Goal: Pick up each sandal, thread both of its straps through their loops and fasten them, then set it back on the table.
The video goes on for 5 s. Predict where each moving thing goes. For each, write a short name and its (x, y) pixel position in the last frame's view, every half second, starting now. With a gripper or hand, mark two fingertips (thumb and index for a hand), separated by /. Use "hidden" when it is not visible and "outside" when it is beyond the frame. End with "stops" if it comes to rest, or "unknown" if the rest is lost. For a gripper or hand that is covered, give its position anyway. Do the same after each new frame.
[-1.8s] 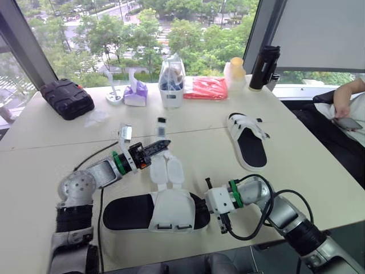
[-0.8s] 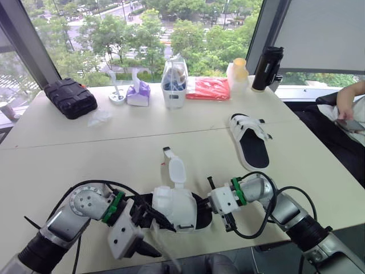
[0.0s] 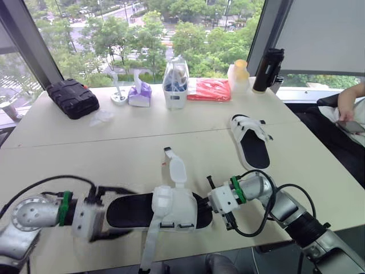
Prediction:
white sandal with black insole: (161, 209) (158, 210) (157, 206) (157, 196) (157, 189) (157, 187) (156, 185) stops
gray smartphone: (351, 127) (347, 124) (346, 122) (347, 121) (347, 121) (345, 120) (343, 119) (345, 120) (344, 119) (340, 116) (339, 115)
left gripper: (137, 194)/(132, 231) (155, 198)/(153, 212) (166, 194)/(166, 198) (170, 180)/(170, 184) (171, 174)/(171, 178) (170, 175)/(170, 178) (169, 175)/(169, 179) (156, 175)/(156, 184) (142, 172)/(145, 198) (136, 192)/(145, 216) (148, 209)/(159, 224)
right gripper: (187, 206)/(188, 210) (185, 204)/(185, 208) (183, 193)/(183, 197) (186, 182)/(186, 184) (186, 179)/(186, 181) (182, 180)/(183, 183) (179, 181)/(179, 184) stops
hand on the left: (340, 120)/(338, 123) (336, 118)/(334, 121) (335, 116)/(333, 119) (336, 115)/(333, 118) (335, 114)/(333, 117) (334, 114)/(331, 117) (332, 113)/(330, 116) (333, 114)/(331, 117) (333, 112)/(331, 116) (332, 109)/(331, 114) (332, 108)/(331, 113)

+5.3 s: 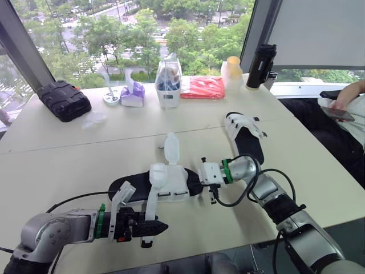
gray smartphone: (338, 114) (339, 114) (339, 115) (339, 116) (341, 118) (342, 120) (343, 121) stops
left gripper: (158, 217)/(169, 227) (159, 210)/(162, 210) (163, 182)/(166, 180) (170, 173)/(172, 171) (169, 179)/(172, 178) (166, 186)/(168, 188) (153, 193)/(155, 204) (147, 199)/(151, 218) (156, 201)/(164, 223) (166, 200)/(173, 218) (166, 198)/(170, 207)
hand on the left: (332, 108)/(331, 113) (332, 108)/(331, 113) (332, 109)/(331, 114) (331, 109)/(330, 114) (331, 111)/(330, 116) (334, 114)/(331, 117) (336, 117)/(331, 117) (337, 118)/(331, 117) stops

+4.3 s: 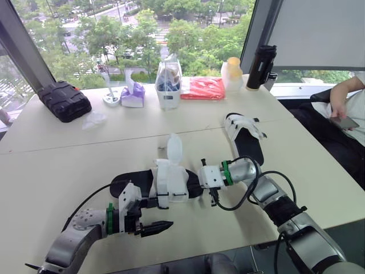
white sandal with black insole: (159, 182) (159, 182) (159, 182) (160, 177) (160, 177) (160, 177) (160, 177) (160, 177) (160, 177) (161, 176) (162, 174)
left gripper: (166, 200)/(174, 223) (166, 199)/(171, 212) (165, 198)/(169, 201) (169, 167)/(171, 165) (168, 157)/(171, 154) (150, 150)/(155, 143) (143, 167)/(147, 171) (142, 169)/(144, 180) (150, 166)/(151, 173) (156, 162)/(157, 165) (160, 157)/(160, 159)
hand on the left: (340, 119)/(332, 118) (339, 118)/(332, 118) (338, 118)/(331, 118) (344, 119)/(332, 118) (337, 119)/(332, 119) (334, 119)/(331, 120) (333, 119)/(331, 120) (336, 118)/(331, 120) (338, 117)/(331, 120) (337, 116)/(331, 119) (335, 115)/(330, 119)

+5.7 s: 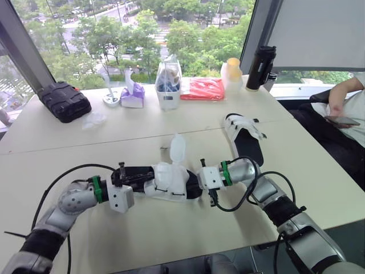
left gripper: (154, 175)/(155, 177) (156, 178)/(157, 180) (145, 175)/(146, 177) (125, 160)/(136, 181) (136, 175)/(138, 190) (140, 174)/(143, 190) (140, 171)/(141, 188) (145, 175)/(145, 191) (146, 181)/(146, 197) (147, 179)/(147, 189) (147, 175)/(147, 179)
hand on the left: (330, 116)/(328, 120) (334, 113)/(332, 119) (331, 112)/(329, 118) (330, 111)/(328, 118) (332, 112)/(327, 117) (337, 114)/(328, 117) (338, 116)/(330, 119) (335, 116)/(330, 119) stops

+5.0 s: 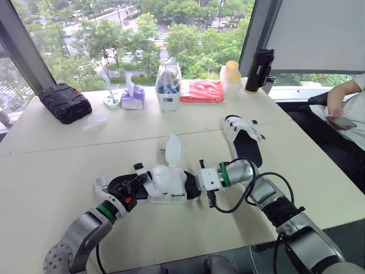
white sandal with black insole: (156, 184) (156, 184) (155, 183) (155, 184) (155, 184) (155, 184) (155, 184) (156, 183) (154, 184) (151, 190) (151, 191)
left gripper: (147, 175)/(147, 179) (146, 174)/(146, 177) (157, 164)/(155, 168) (160, 159)/(158, 162) (161, 153)/(159, 157) (165, 153)/(163, 157) (164, 153)/(162, 157) (164, 154)/(162, 158) (155, 162)/(156, 166) (140, 168)/(142, 172) (150, 153)/(146, 158)

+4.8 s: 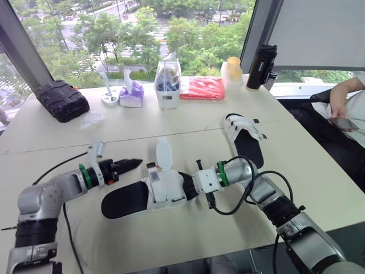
gray smartphone: (344, 124) (342, 123) (342, 123) (343, 123) (343, 123) (343, 123) (343, 123) (343, 123) (341, 122) (341, 122) (318, 107)
left gripper: (143, 160)/(139, 164) (162, 142)/(156, 147) (180, 143)/(173, 148) (165, 144)/(160, 150) (164, 139)/(158, 146) (171, 130)/(164, 138) (179, 121)/(171, 131) (175, 119)/(170, 125) (180, 132)/(176, 135) (191, 166)/(189, 168) (197, 196)/(195, 198)
hand on the left: (334, 118)/(330, 122) (331, 116)/(328, 120) (343, 120)/(328, 120) (336, 117)/(329, 120) (334, 117)/(330, 120) (335, 117)/(330, 120) (336, 118)/(330, 120) (335, 117)/(330, 120) (332, 116)/(329, 119) (330, 115)/(328, 120) (316, 97)/(309, 110)

